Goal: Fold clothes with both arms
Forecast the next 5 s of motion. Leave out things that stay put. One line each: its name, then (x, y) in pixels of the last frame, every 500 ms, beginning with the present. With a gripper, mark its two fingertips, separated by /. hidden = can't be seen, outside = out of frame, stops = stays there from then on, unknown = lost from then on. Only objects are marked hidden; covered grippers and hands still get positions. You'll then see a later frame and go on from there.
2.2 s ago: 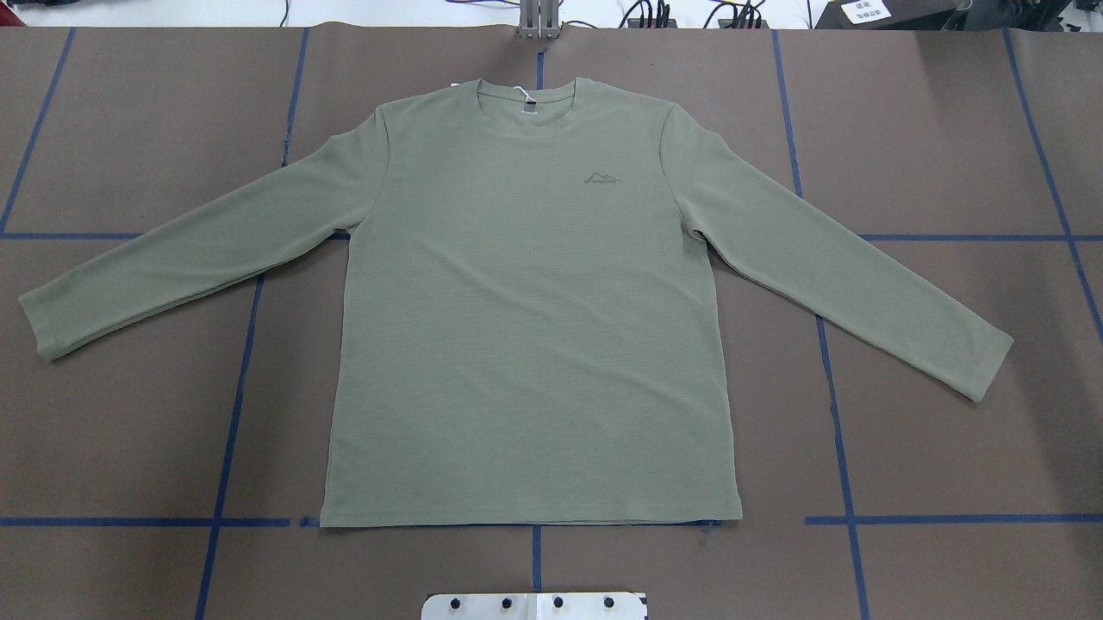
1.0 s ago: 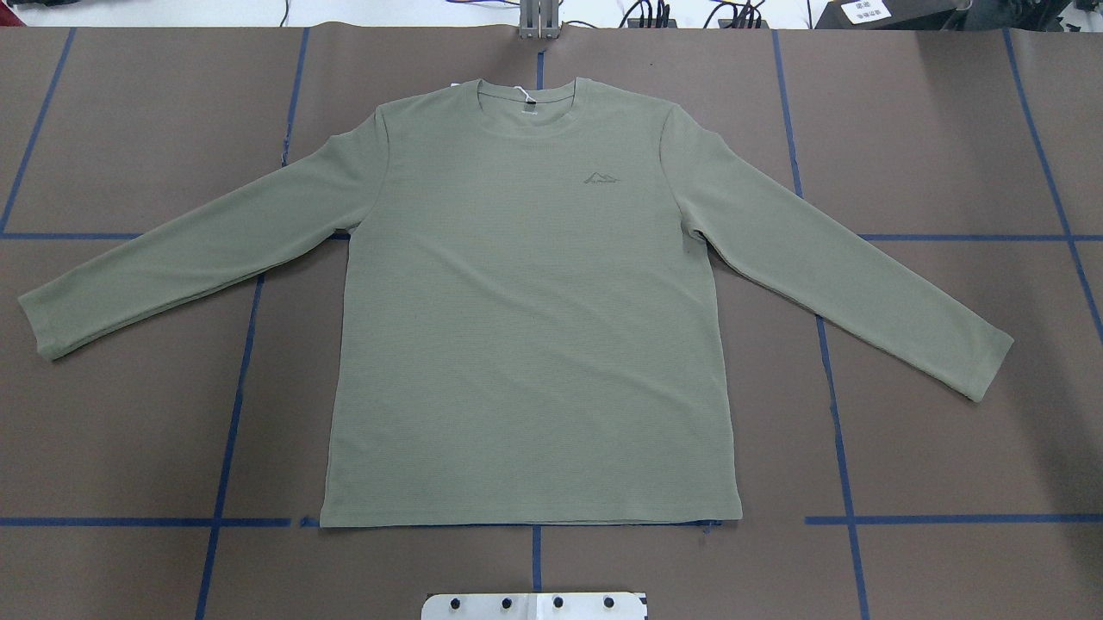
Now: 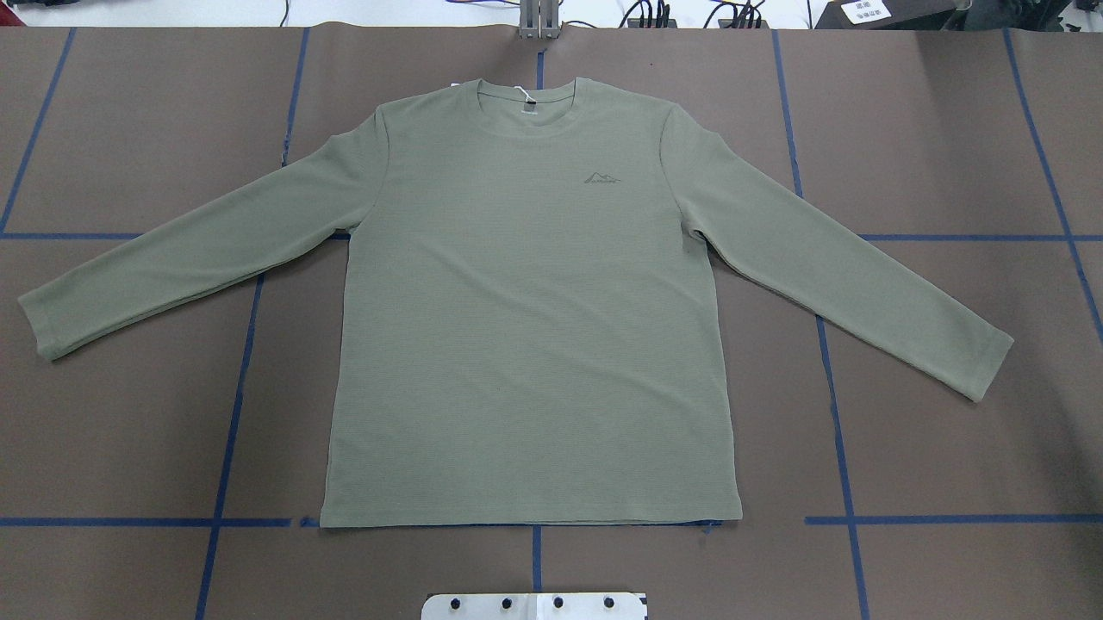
robot's right gripper: outside (978, 270)/(1038, 281) (975, 295)/(1022, 304) (982, 309)/(1027, 317) (975, 321)/(1018, 328) (975, 329)/(1018, 335) (976, 330)/(1013, 335) (987, 330)/(990, 331) (970, 315)/(972, 316) (884, 243)/(886, 243) (724, 139)/(726, 139)

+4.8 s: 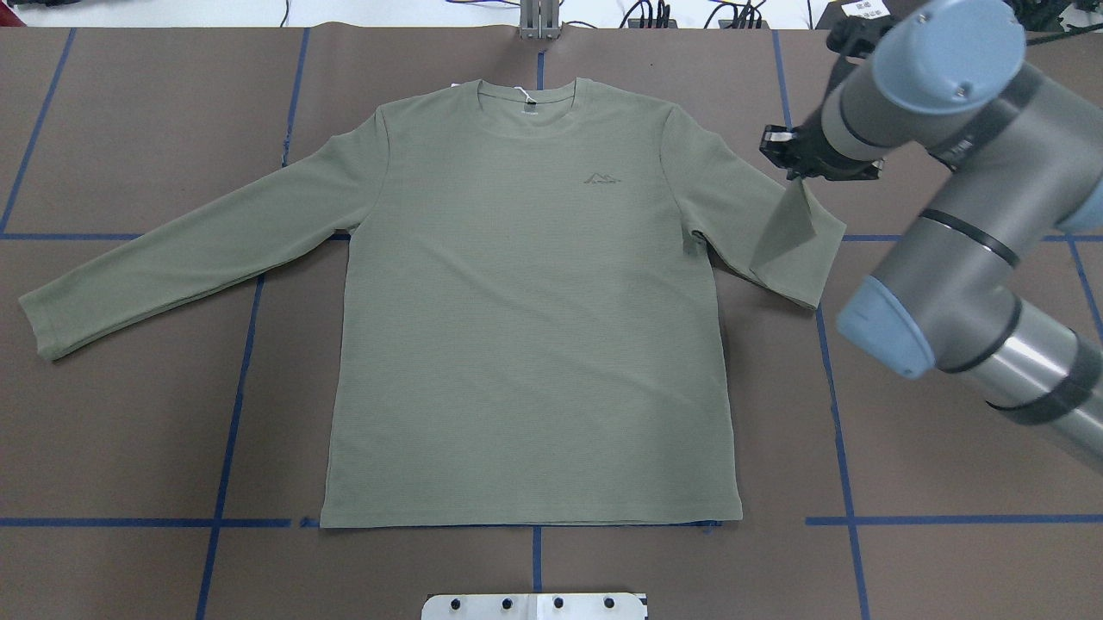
green long-sleeve shirt: (514, 301) (498, 301) (491, 303) stops
robot's left gripper: outside outside outside outside outside outside outside outside outside outside/(18, 308) outside/(38, 340)
robot's right gripper: (788, 173)/(790, 173) (597, 82)/(599, 83) (453, 84)/(455, 85) (386, 146)/(388, 146) (355, 141)/(357, 141) (341, 139)/(383, 153) (362, 93)/(433, 119) (580, 43)/(653, 51) (883, 42)/(952, 32) (1095, 113)/outside outside

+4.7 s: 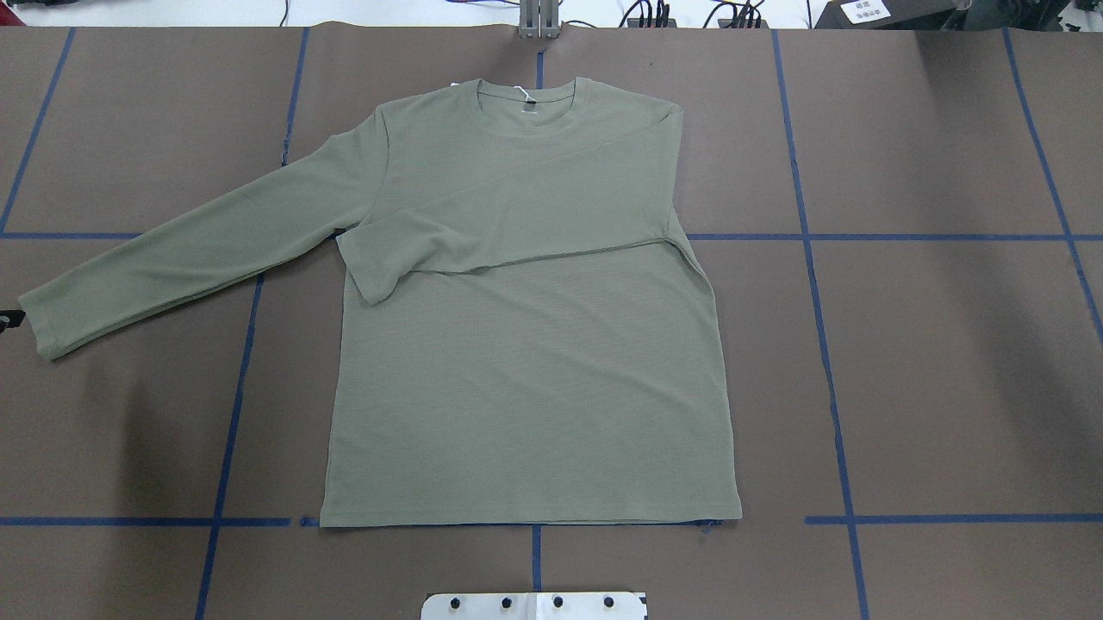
green long-sleeve shirt: (488, 305) (488, 305) (488, 305) (488, 305) (488, 305) (488, 305) (497, 305) (505, 305) (516, 308) (528, 311) (529, 312)
robot's left gripper: outside/(20, 317) (5, 311)/(52, 350) (29, 323)/(64, 352) (37, 329)/(62, 351) (39, 333)/(64, 355) (53, 339)/(57, 343) (82, 304)/(83, 306) (188, 218)/(189, 219) (351, 125)/(352, 126) (538, 132)/(540, 132) (624, 233)/(625, 234)

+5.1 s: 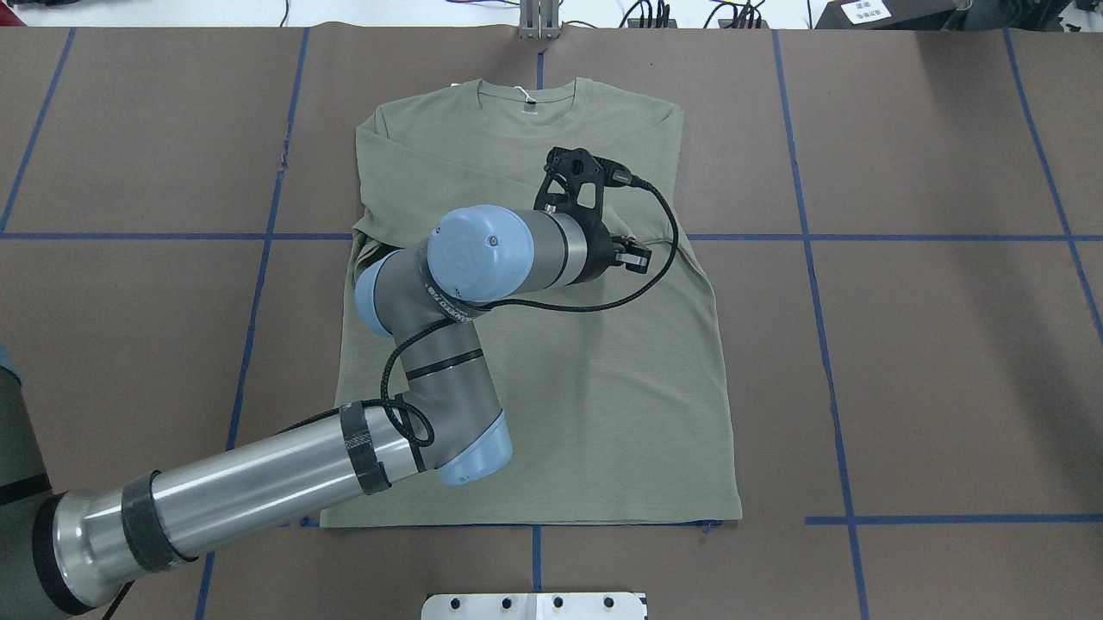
robot's left gripper: (629, 244)/(631, 244) (642, 266)/(645, 267) (609, 247)/(652, 263) (461, 180)/(519, 206) (284, 131)/(341, 170) (186, 131)/(241, 173) (156, 149)/(208, 190) stops
robot's right gripper: outside outside outside (1046, 133)/outside (817, 147)/(882, 137) (646, 202)/(714, 195) (570, 229)/(626, 221) (569, 251)/(614, 242) (572, 261)/(607, 253) (570, 268)/(601, 262) (574, 271)/(598, 266)

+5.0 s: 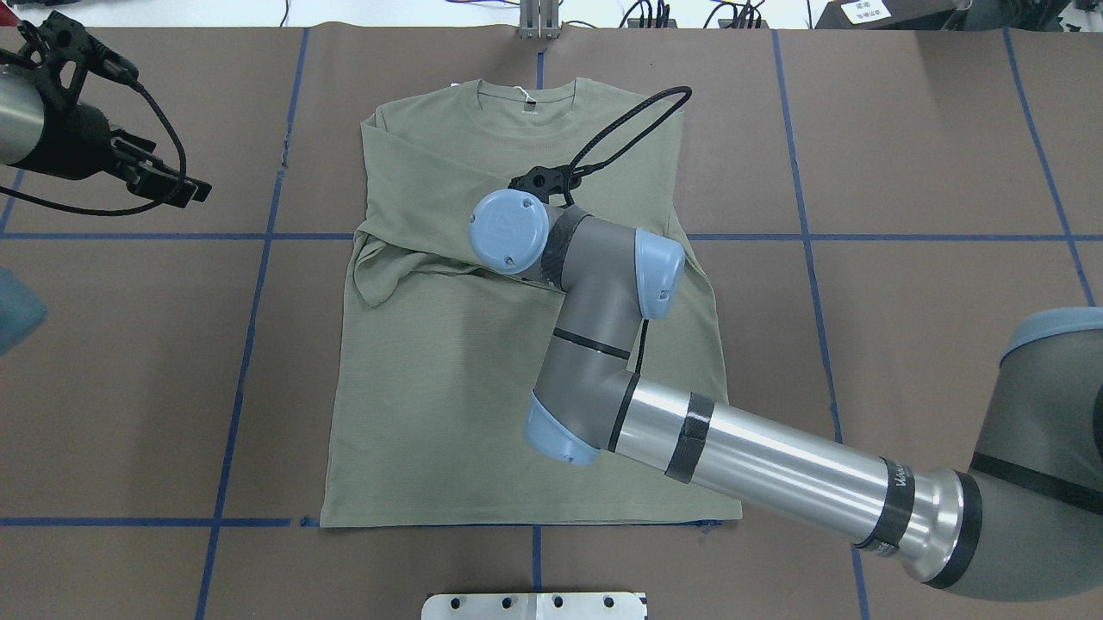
robot's left gripper: (155, 151)/(206, 191) (155, 151)/(206, 192) (156, 151)/(207, 192) (156, 151)/(207, 192) (158, 151)/(209, 192) (167, 158)/(224, 186) (224, 253)/(287, 262) (282, 380)/(346, 372) (301, 461)/(345, 445) (305, 486)/(348, 471) (316, 504)/(359, 490)
robot's right gripper: (573, 271)/(598, 265) (588, 260)/(588, 260) (641, 246)/(641, 246) (673, 244)/(674, 244) (661, 244)/(687, 234) (665, 249)/(728, 232) (687, 300)/(759, 309) (689, 396)/(753, 420) (687, 414)/(750, 442) stops

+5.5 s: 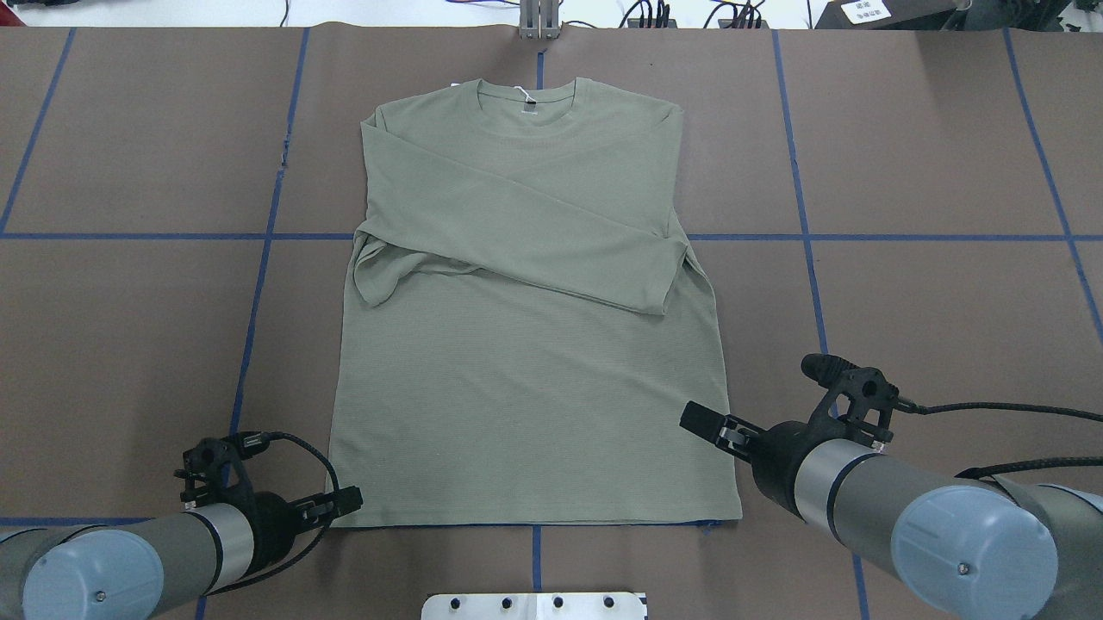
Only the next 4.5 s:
robot's left gripper: (318, 508)/(360, 495) (326, 507)/(361, 496) (325, 508)/(360, 497) (322, 507)/(358, 498) (326, 507)/(358, 499) (337, 504)/(345, 502) (341, 499)/(343, 499) (354, 492)/(355, 492) (362, 489)/(363, 489) (364, 489)/(366, 489)
robot's right gripper: (687, 412)/(749, 440) (686, 413)/(748, 441) (686, 413)/(748, 441) (686, 413)/(748, 441) (685, 413)/(748, 441) (686, 414)/(748, 442) (689, 416)/(749, 443) (718, 439)/(764, 468) (716, 462)/(764, 489) (712, 486)/(759, 510)

